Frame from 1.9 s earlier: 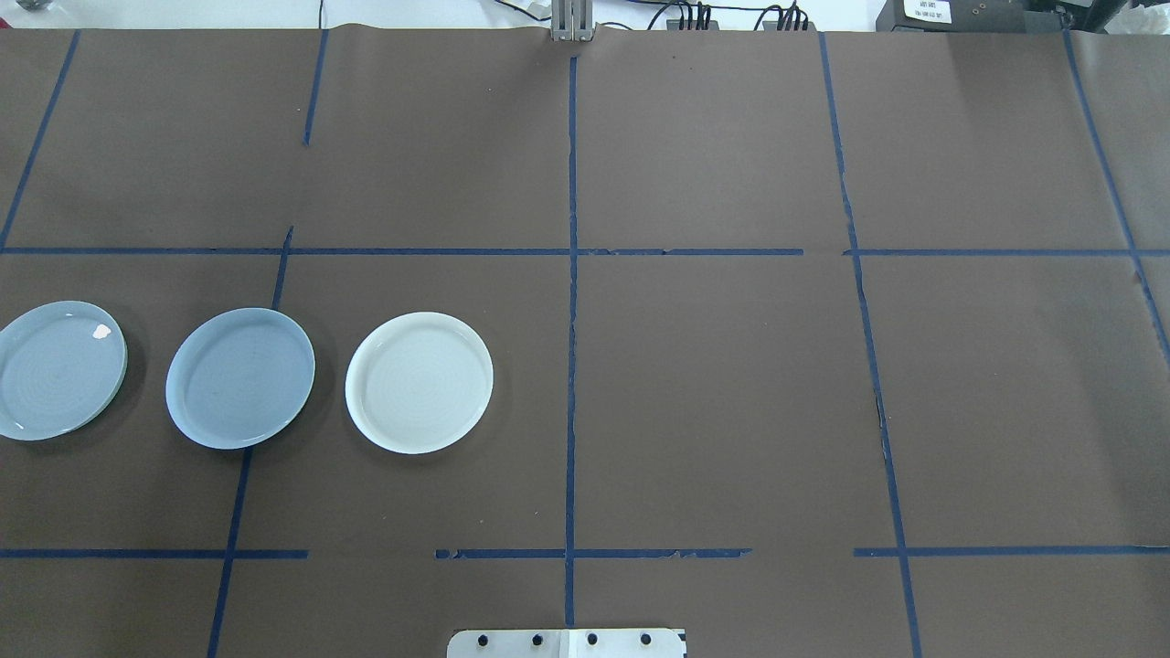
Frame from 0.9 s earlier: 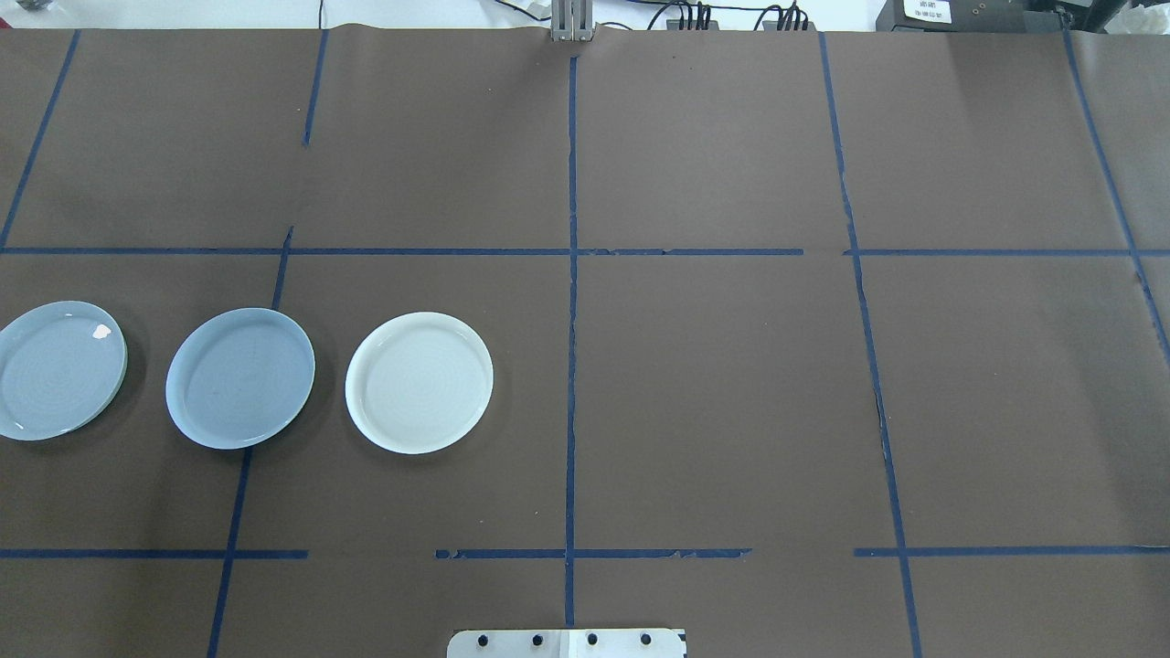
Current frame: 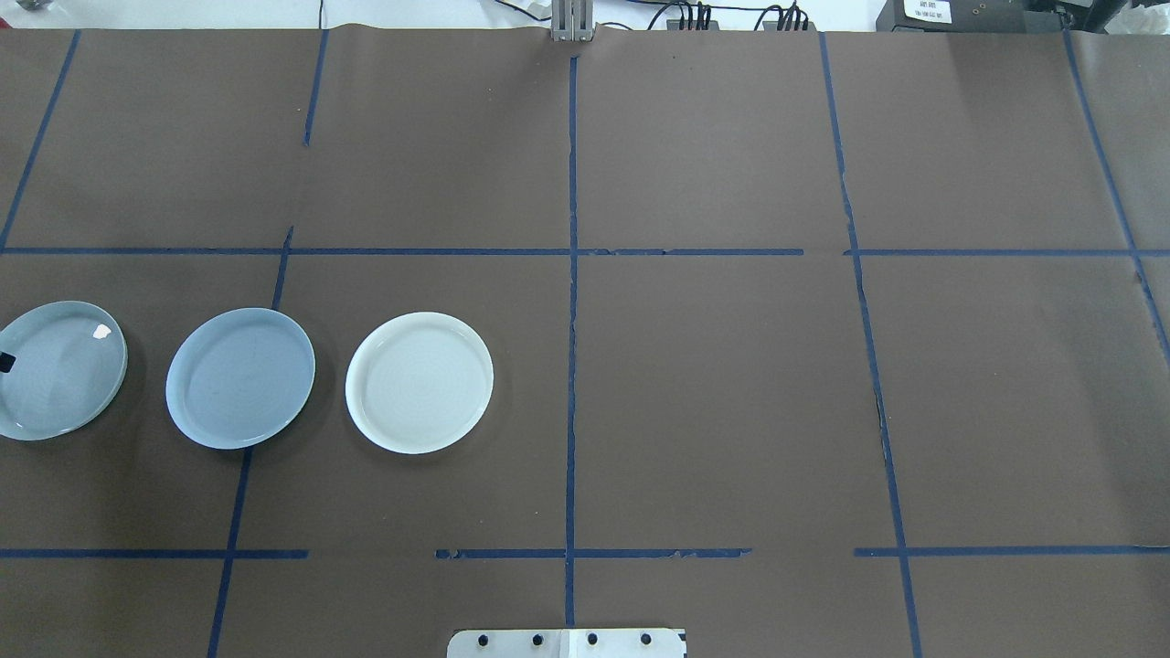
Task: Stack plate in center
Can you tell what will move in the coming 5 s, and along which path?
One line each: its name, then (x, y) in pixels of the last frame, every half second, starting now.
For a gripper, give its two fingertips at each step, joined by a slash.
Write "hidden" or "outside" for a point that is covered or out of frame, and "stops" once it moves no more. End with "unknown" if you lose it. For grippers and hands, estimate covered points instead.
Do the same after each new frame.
light blue plate: (57, 371) (57, 371) (57, 376) (62, 389) (56, 375) (75, 331) (131, 320) (185, 339) (218, 355) (230, 365) (238, 375)
black robot gripper: (13, 364)/(0, 375) (16, 379)/(0, 388) (9, 381)/(0, 388) (4, 385)/(0, 390) outside (27, 320)/(20, 325) (71, 329)/(64, 333) (125, 348)/(119, 352) (158, 365)/(151, 368) (169, 372)/(162, 376) (193, 358)/(150, 370)

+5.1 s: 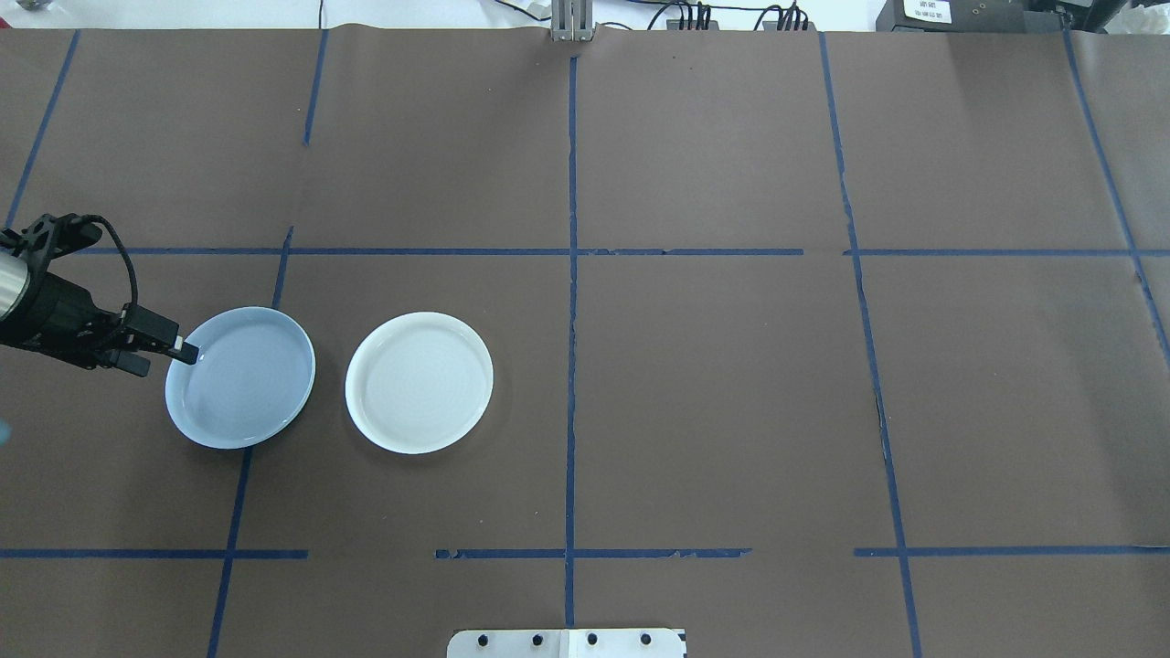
white plate: (419, 382) (419, 382) (419, 382) (419, 382) (419, 382) (424, 388) (437, 402) (441, 408) (380, 388) (286, 363) (221, 355)
black robot gripper: (197, 355)/(148, 369) (269, 342)/(211, 368) (347, 359)/(281, 390) (393, 408)/(334, 438) (393, 423)/(351, 445) (384, 430)/(366, 443) (381, 432)/(371, 440) (378, 432)/(370, 437) (311, 405)/(303, 409) (217, 371)/(210, 375) (155, 354)/(148, 359)

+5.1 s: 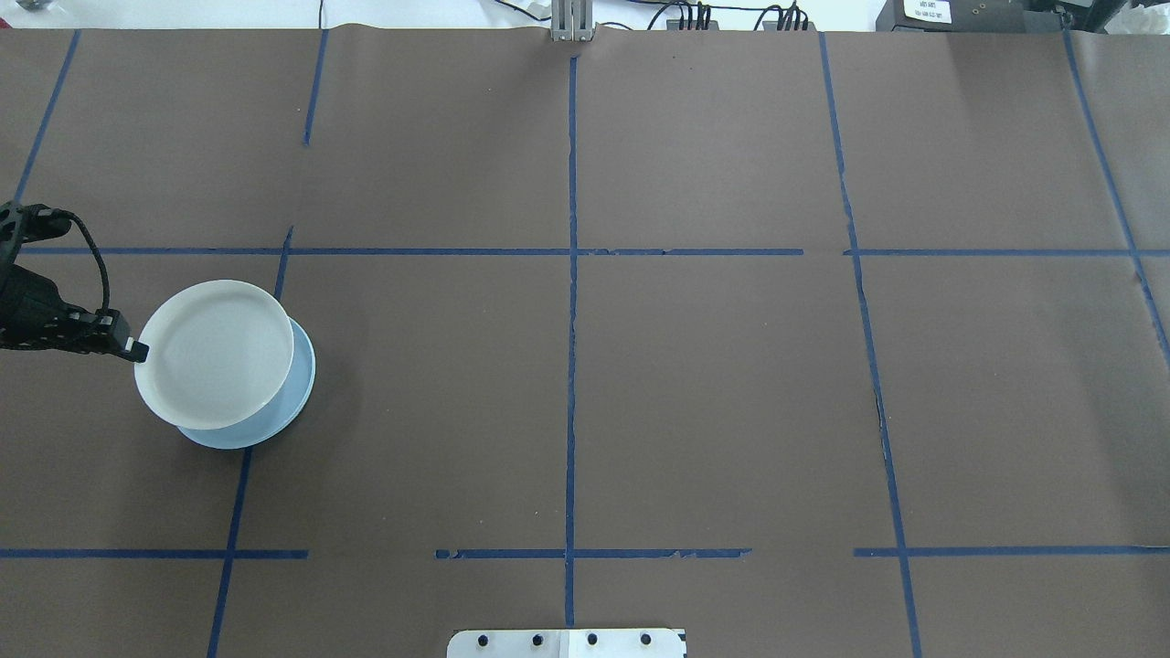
white plate: (214, 355) (217, 358) (222, 363) (238, 377) stops
black robot gripper: (148, 353)/(141, 358) (152, 356)/(144, 360) (156, 358)/(144, 363) (165, 354)/(125, 360) (146, 346)/(91, 352) (72, 334)/(34, 336) (15, 325)/(0, 329) outside outside outside outside

